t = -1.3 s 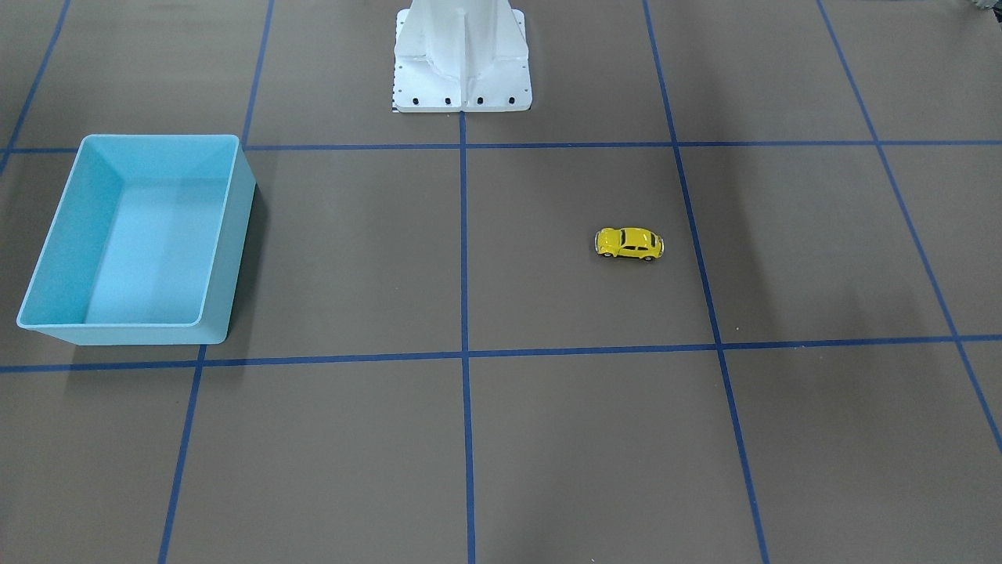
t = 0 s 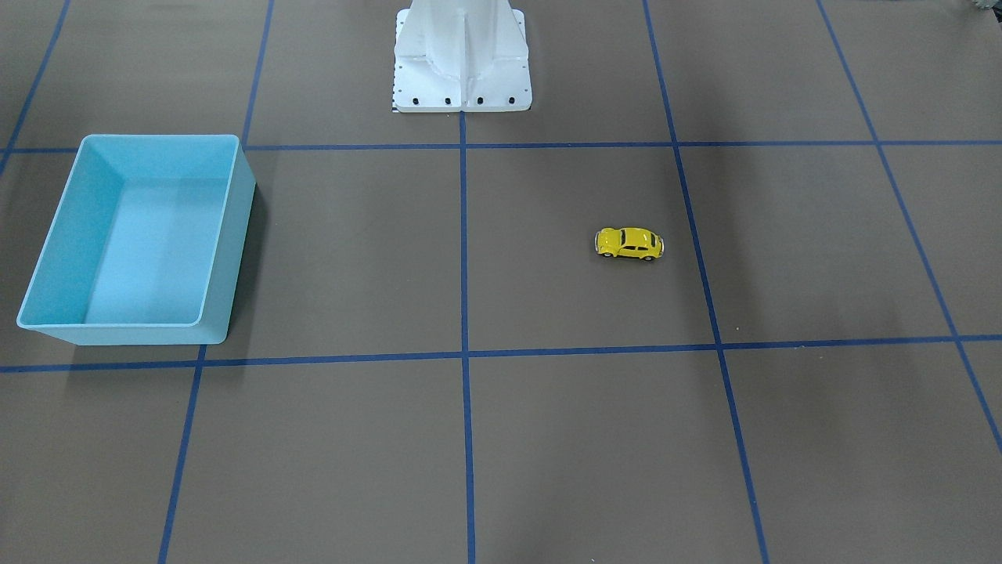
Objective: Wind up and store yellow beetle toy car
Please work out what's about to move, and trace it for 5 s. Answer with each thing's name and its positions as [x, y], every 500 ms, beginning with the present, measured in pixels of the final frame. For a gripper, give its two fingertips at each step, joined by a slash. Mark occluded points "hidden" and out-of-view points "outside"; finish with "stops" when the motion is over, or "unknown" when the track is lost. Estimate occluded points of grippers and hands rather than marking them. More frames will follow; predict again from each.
robot's left gripper: outside [978, 199]/[918, 176] [825, 220]/[777, 180] [694, 204]/[662, 159] [679, 210]/[665, 164] [666, 233]/[665, 187] [629, 249]/[627, 202] [611, 244]/[615, 201] [610, 247]/[615, 205] [611, 254]/[617, 212] [616, 265]/[620, 224]

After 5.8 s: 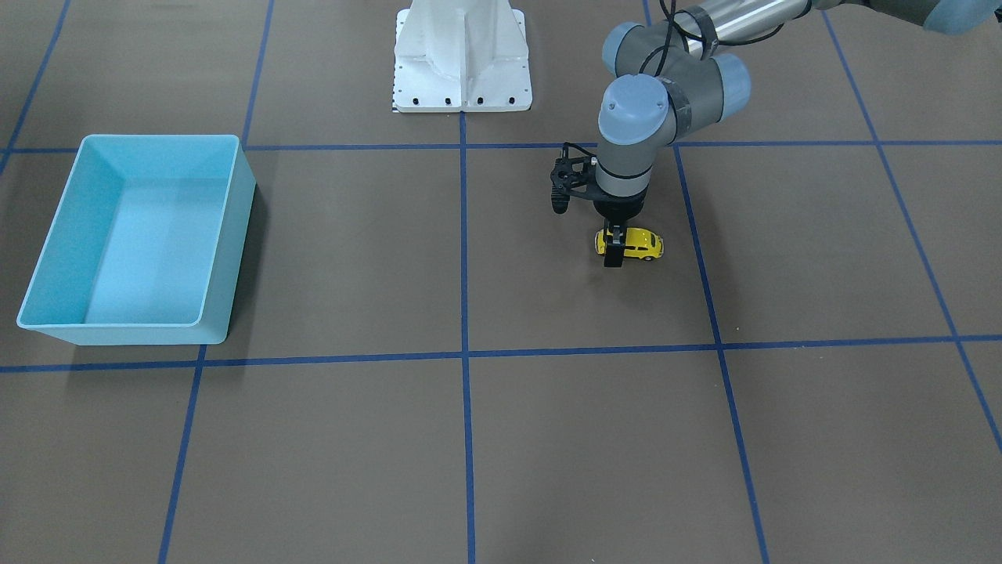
yellow beetle toy car: [629, 243] [629, 243] [629, 244] [634, 241] [648, 229] [657, 222] [658, 220] [660, 219] [665, 217] [668, 220] [671, 224]
robot's left gripper: [610, 264]/[612, 222] [609, 264]/[615, 222] [609, 262]/[614, 226] [612, 257]/[612, 234] [624, 252]/[623, 228] [644, 229]/[640, 206] [639, 234]/[636, 211] [645, 231]/[644, 207] [650, 228]/[650, 204] [652, 230]/[653, 207] [656, 237]/[656, 214]

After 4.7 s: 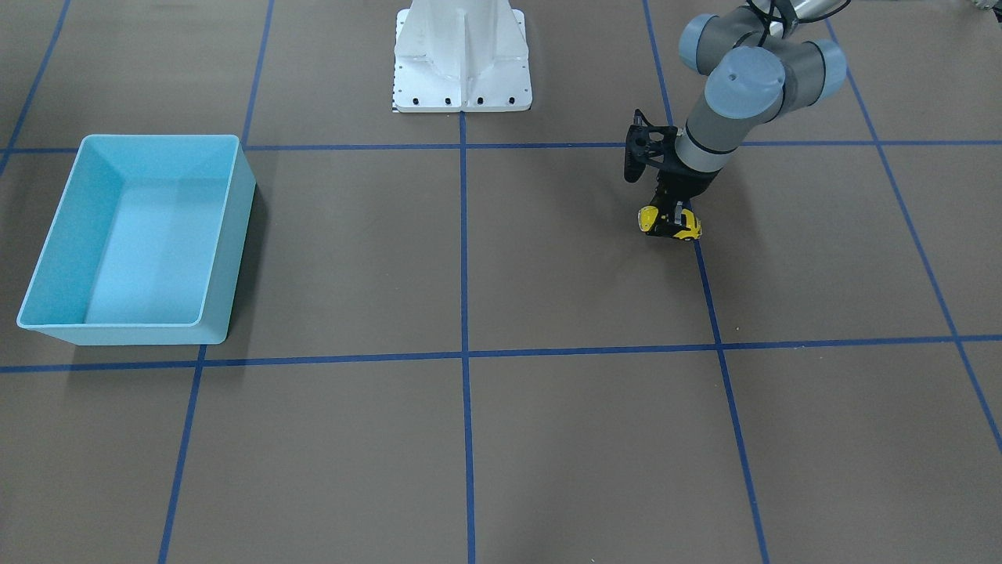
yellow beetle toy car: [669, 222] [673, 225] [677, 227] [686, 226] [694, 225] [702, 225] [710, 224] [717, 223] [725, 222] [732, 221] [736, 221]
robot's left gripper: [653, 233]/[654, 209] [658, 237]/[659, 214] [661, 237]/[662, 214] [669, 236]/[669, 214] [679, 236]/[678, 214] [684, 236]/[683, 214] [691, 235]/[691, 213] [698, 232]/[698, 210] [708, 232]/[707, 209] [714, 233]/[713, 210] [720, 232]/[718, 209]

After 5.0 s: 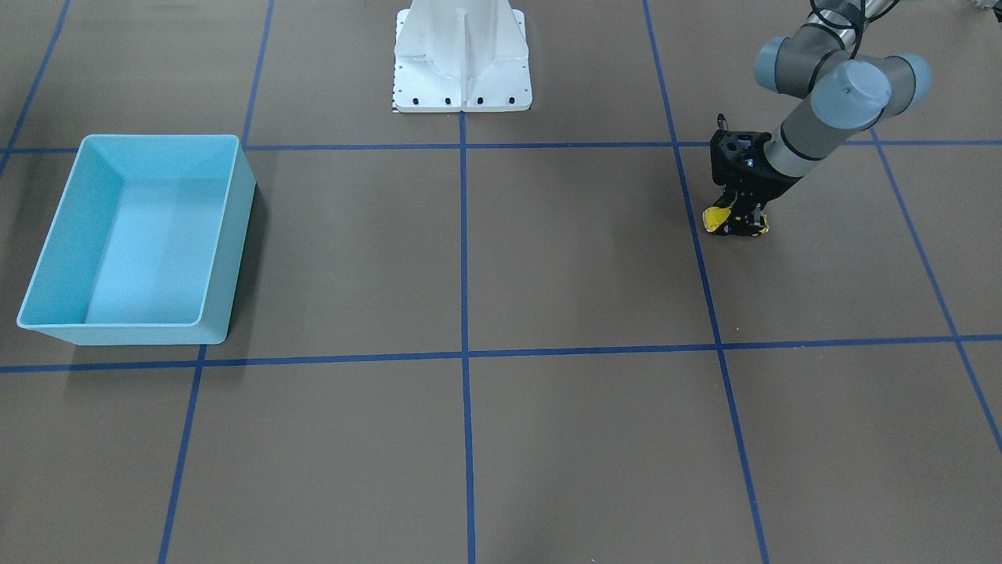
yellow beetle toy car: [736, 221] [729, 219] [707, 217] [573, 208] [454, 201] [387, 196] [320, 192] [290, 190] stops
robot's left gripper: [719, 232]/[718, 209] [727, 230]/[726, 207] [744, 239]/[743, 203] [802, 253]/[790, 209] [885, 254]/[845, 212] [978, 226]/[920, 207] outside/[973, 205] outside outside outside outside
robot's right gripper: outside outside outside outside outside outside [70, 267]/outside [248, 196]/[190, 244] [290, 166]/[263, 215] [283, 160]/[270, 205] [290, 161]/[280, 204]

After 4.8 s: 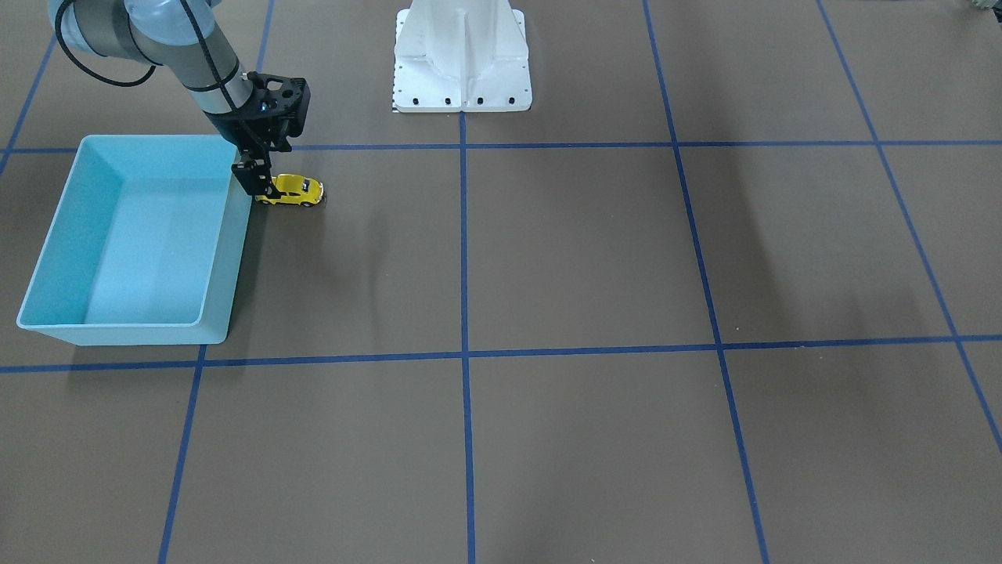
yellow beetle toy car: [290, 190] [290, 190] [290, 190] [290, 190] [289, 189] [288, 188] [281, 191] [273, 195] [233, 202] [156, 213] [136, 226]
robot's right gripper: [289, 161]/[279, 203] [290, 160]/[281, 202] [296, 159]/[288, 202] [296, 165]/[287, 208] [297, 167]/[288, 209] [295, 183]/[290, 204] [303, 179]/[296, 202] [308, 178]/[300, 203] [225, 202]/[217, 230] [127, 207]/[122, 235] [135, 225]/[130, 250]

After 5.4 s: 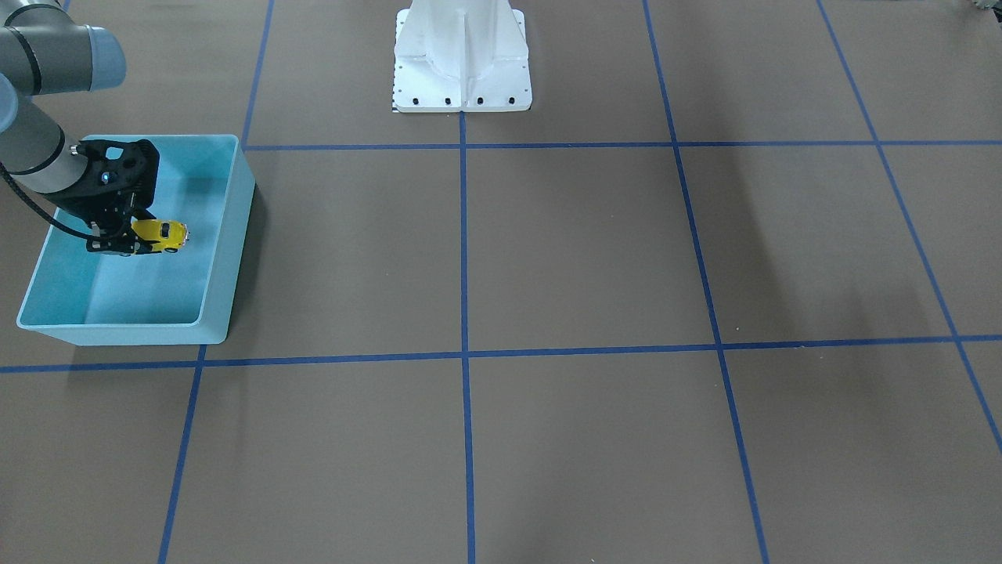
yellow beetle toy car: [152, 237] [159, 239] [166, 242] stops
robot's right gripper: [153, 230]/[149, 255] [163, 230]/[159, 254] [167, 210]/[159, 260] [166, 184]/[148, 238] [121, 198]/[61, 250] outside outside outside outside stops

